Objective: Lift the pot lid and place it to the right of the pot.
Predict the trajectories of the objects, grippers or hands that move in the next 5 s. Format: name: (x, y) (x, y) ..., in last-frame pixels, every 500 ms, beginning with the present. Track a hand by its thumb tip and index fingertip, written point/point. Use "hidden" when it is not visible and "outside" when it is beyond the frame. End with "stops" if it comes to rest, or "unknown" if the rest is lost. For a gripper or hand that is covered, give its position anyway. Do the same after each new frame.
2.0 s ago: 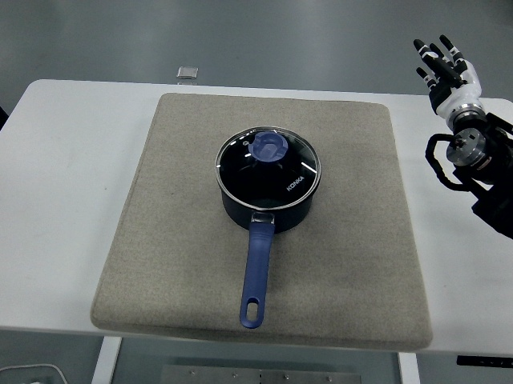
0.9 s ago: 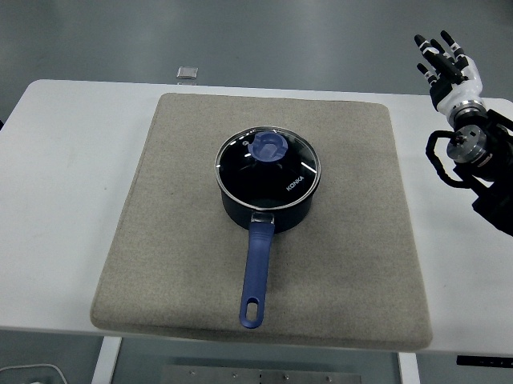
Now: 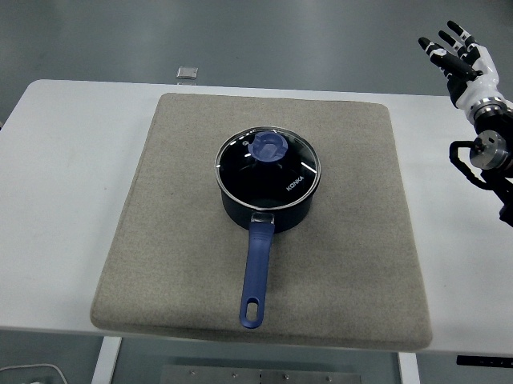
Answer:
white and black robot hand: (421, 40)/(450, 22) (405, 25)/(429, 1) (381, 19)/(379, 0) (332, 80)/(299, 22) (314, 116)/(261, 64) (294, 137)/(232, 99) (280, 147)/(217, 114) (268, 155)/(208, 126) (279, 162)/(212, 138) (286, 162)/(222, 138) (289, 163)/(226, 141)

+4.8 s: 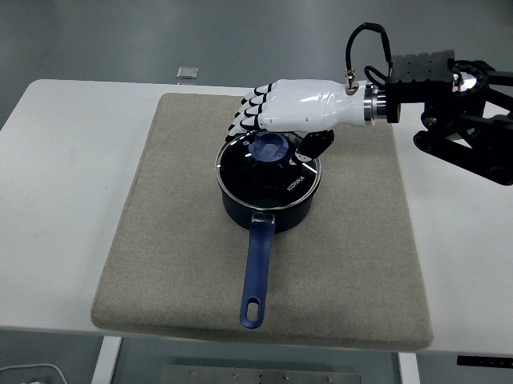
glass pot lid with blue knob: (268, 168) (268, 168) (268, 168) (267, 168) (260, 166) (258, 166) (257, 166) (254, 164) (252, 160) (255, 136) (281, 109)
white and black robot hand: (289, 162)/(227, 140) (288, 164)/(226, 143) (287, 164)/(225, 144) (286, 163)/(226, 144) (280, 161)/(227, 147) (277, 162)/(230, 151) (276, 163)/(231, 154) (273, 159)/(228, 152) (271, 153)/(226, 144) (268, 130)/(231, 123) (290, 106)/(258, 97)

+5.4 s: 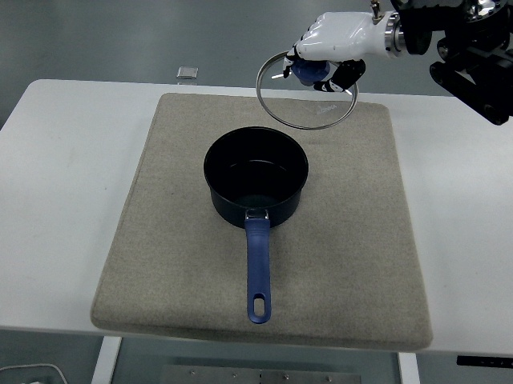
glass pot lid with blue knob: (307, 89) (335, 97) (352, 121) (359, 135) (363, 145) (360, 151) (357, 151) (356, 153) stops
white and black robot hand: (314, 86)/(285, 77) (342, 94)/(313, 85) (357, 119)/(331, 110) (365, 133)/(339, 125) (369, 144)/(343, 134) (366, 149)/(341, 139) (362, 149)/(338, 138) (364, 152)/(335, 136) (369, 157)/(332, 131) (374, 152)/(335, 125) (381, 137)/(342, 108)

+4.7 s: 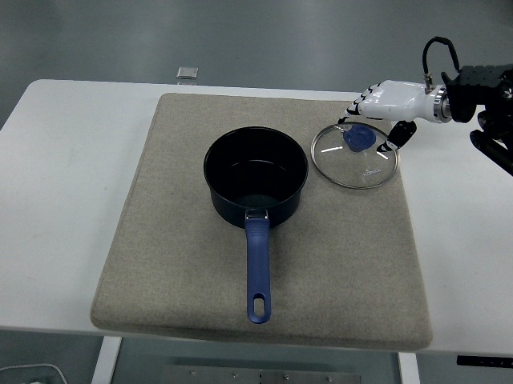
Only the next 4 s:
white and black robot hand: (378, 150)/(339, 122) (384, 128)/(345, 99) (351, 90)/(315, 48) (341, 33)/(324, 18) outside outside (366, 0)/(386, 0) (365, 3)/(386, 0) (371, 2)/(397, 0)

